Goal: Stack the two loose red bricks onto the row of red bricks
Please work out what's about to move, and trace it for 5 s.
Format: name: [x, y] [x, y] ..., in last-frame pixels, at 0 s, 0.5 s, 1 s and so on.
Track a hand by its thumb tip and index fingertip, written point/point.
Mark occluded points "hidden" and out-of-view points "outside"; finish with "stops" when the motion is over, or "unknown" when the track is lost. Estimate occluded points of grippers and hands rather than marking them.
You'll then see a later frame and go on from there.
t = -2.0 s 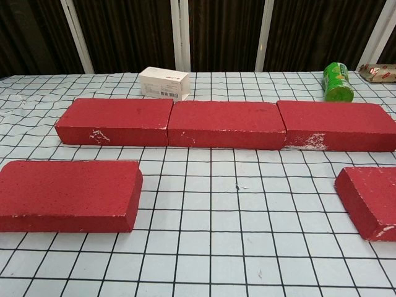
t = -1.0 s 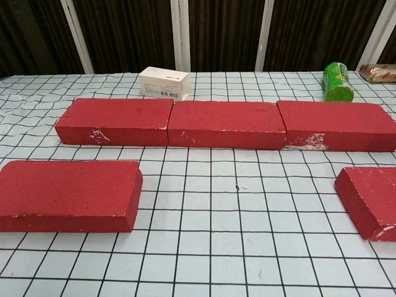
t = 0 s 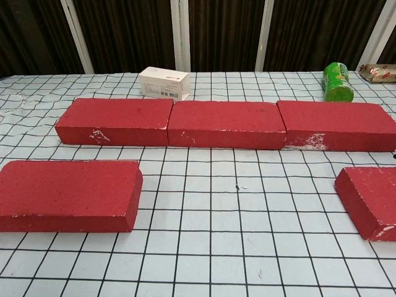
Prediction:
chipped red brick: [375, 202] [374, 201] [372, 184] [366, 145] [336, 99] [294, 98] [287, 98] [291, 100] [295, 102] [296, 105] [296, 106]
right robot hand: [395, 223]/[394, 157] [395, 226]/[390, 162] [395, 209]/[384, 150] [395, 166]/[373, 112] [353, 112]/[324, 71] [292, 106]/[271, 76] [281, 107]/[263, 77] [284, 110]/[267, 79] [288, 111]/[271, 80] [288, 115]/[271, 83] [289, 116]/[271, 83]

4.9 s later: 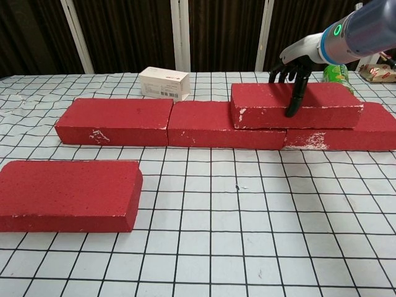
left robot hand: outside outside outside outside outside outside outside [2, 195]/[40, 130] [11, 214]/[59, 145] [24, 220]/[74, 151] [35, 220]/[80, 152]
right robot hand: [288, 116]/[271, 84] [294, 117]/[273, 80] [295, 114]/[273, 77] [301, 84]/[280, 40] [389, 95]/[364, 26] outside outside outside outside outside outside

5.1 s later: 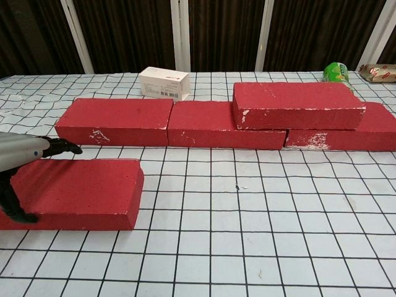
red brick: [66, 194] [67, 193] [67, 180] [80, 131] [129, 92] [150, 90] [157, 95] [160, 98] [164, 98] [168, 99] [171, 102]
left robot hand: [36, 220]/[80, 152] [36, 218]/[80, 152] [37, 204]/[77, 147] [52, 149]/[91, 99] [113, 106]/[137, 62] [136, 105]/[152, 64] [142, 108]/[161, 70] [146, 110]/[164, 74] [150, 111]/[168, 74] [153, 111]/[171, 75] [157, 114]/[174, 78]

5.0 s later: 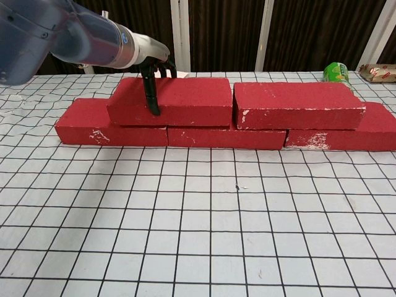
left robot hand: [157, 114]/[174, 78] [161, 114]/[178, 78] [160, 114]/[179, 79] [161, 114]/[179, 77] [161, 105]/[181, 62] [40, 43]/[77, 28] [51, 85]/[72, 52] [71, 113]/[90, 84] [85, 126]/[103, 98] [91, 130]/[110, 101] [94, 131]/[113, 101]

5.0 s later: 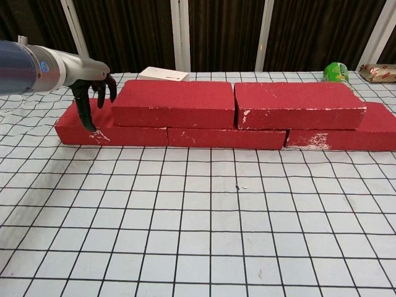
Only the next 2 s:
left robot hand: [94, 131]/[113, 101] [97, 132]/[116, 101] [101, 133]/[119, 102] [81, 123]/[100, 91] [63, 115]/[84, 77]

